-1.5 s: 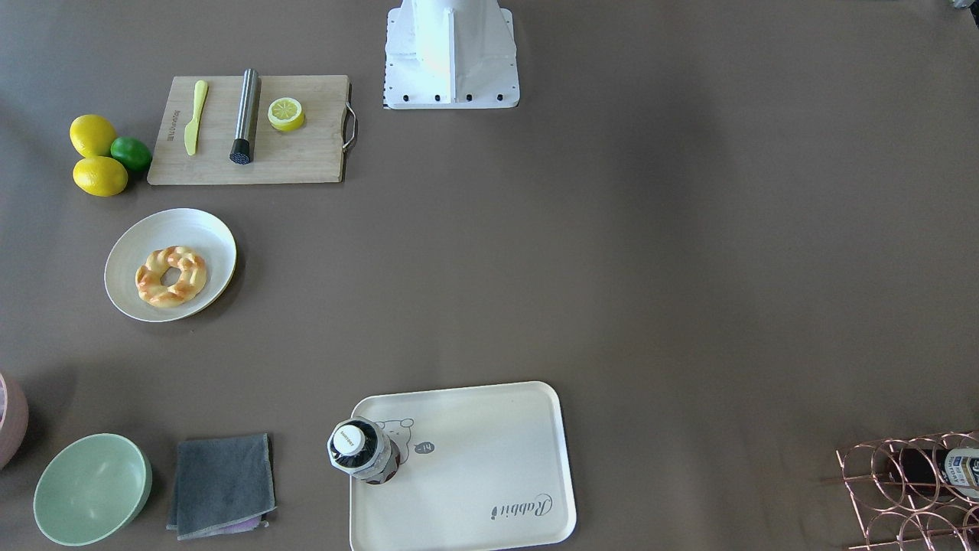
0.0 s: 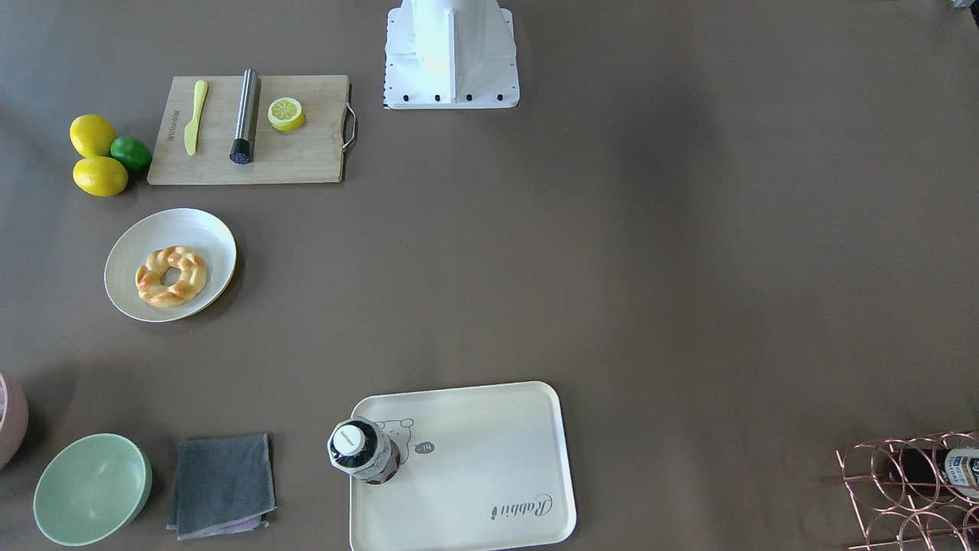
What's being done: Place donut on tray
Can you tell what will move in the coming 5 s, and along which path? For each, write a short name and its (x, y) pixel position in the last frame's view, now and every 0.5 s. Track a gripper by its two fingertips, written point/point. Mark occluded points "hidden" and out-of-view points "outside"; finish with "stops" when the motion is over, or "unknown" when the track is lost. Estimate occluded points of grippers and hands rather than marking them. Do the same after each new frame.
white round plate: (170, 265) (170, 265) (170, 265) (170, 265) (170, 265) (170, 265) (171, 266) (173, 269) (179, 265) (196, 246) (233, 227)
golden twisted donut: (171, 277) (171, 277) (171, 277) (171, 277) (171, 277) (171, 277) (172, 278) (173, 280) (179, 277) (195, 259) (231, 241)
robot's left gripper: outside outside outside outside outside/(977, 118) outside/(977, 118) outside/(977, 117) outside/(977, 117) outside outside/(963, 126) (846, 171)/(798, 160)
robot's right gripper: outside outside outside outside (67, 256)/(15, 264) (115, 263)/(71, 268) (131, 265)/(95, 269) (126, 270)/(102, 274) (114, 273)/(112, 273) (119, 256)/(117, 256) (169, 225)/(168, 225)

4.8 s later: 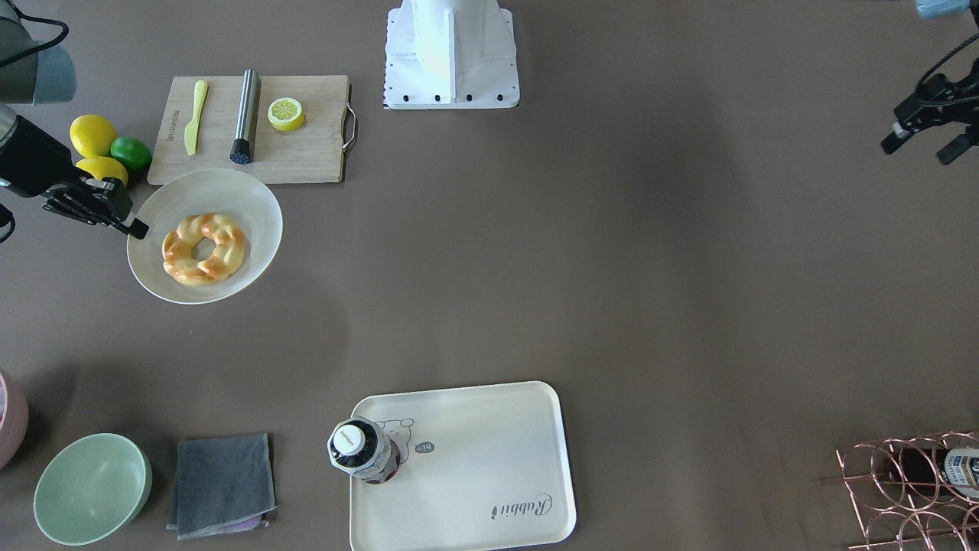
white round plate: (205, 236) (268, 216) (332, 197) (391, 178) (409, 166) (427, 154) (431, 146) (433, 148) (441, 177) (461, 267) (483, 374)
golden twisted donut: (203, 249) (266, 230) (328, 211) (387, 192) (404, 180) (421, 167) (426, 160) (427, 162) (434, 196) (454, 287) (477, 394)
robot's left gripper: (941, 159)/(889, 149) (748, 167)/(701, 159) (597, 155)/(550, 157) (530, 134)/(481, 137) (520, 131)/(473, 134) (514, 134)/(474, 137) (507, 137)/(478, 139) (495, 145)/(492, 146) (500, 158)/(497, 159) (526, 257)/(523, 258) (557, 389)/(555, 391)
robot's right gripper: (143, 236)/(142, 236) (215, 208)/(213, 209) (274, 182)/(272, 182) (332, 175)/(330, 175) (358, 158)/(356, 158) (365, 151)/(363, 152) (369, 145)/(367, 145) (371, 142)/(369, 143) (380, 128)/(347, 134) (351, 132)/(300, 139) (292, 159)/(237, 168)

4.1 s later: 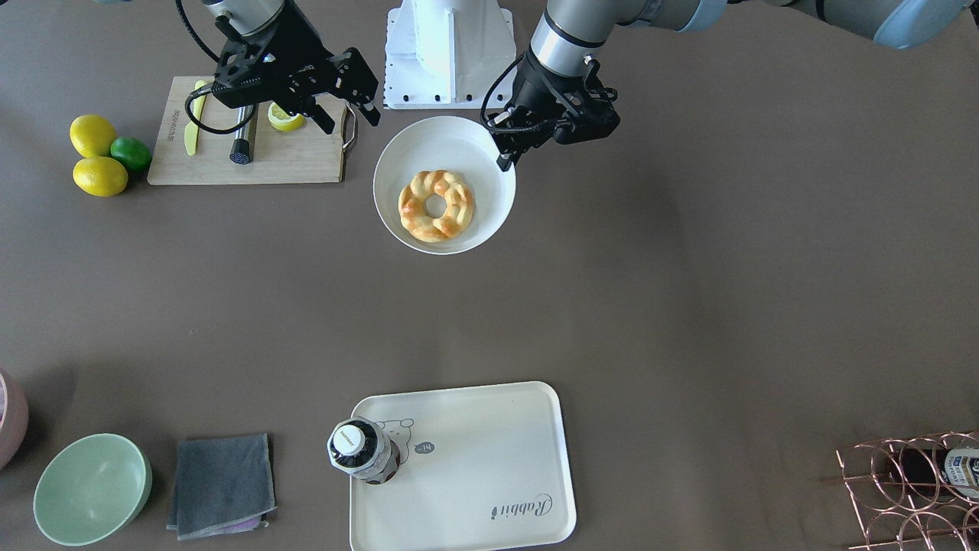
white round plate: (444, 185) (466, 292) (489, 400) (502, 470) stops
golden twisted donut: (436, 205) (459, 312) (482, 419) (496, 491) stops
robot's left gripper: (505, 171)/(502, 171) (535, 295)/(533, 296) (556, 404)/(554, 406) (546, 425)/(544, 427) (544, 419)/(534, 427) (597, 347)/(559, 365) (714, 268)/(664, 268) (866, 219)/(809, 205) outside/(922, 144) outside/(948, 126) outside/(969, 122)
robot's right gripper: (375, 124)/(335, 132) (341, 138)/(290, 145) (273, 165)/(217, 174) (203, 187)/(146, 194) (177, 193)/(120, 201) (146, 196)/(88, 203) (53, 213)/outside outside outside outside outside

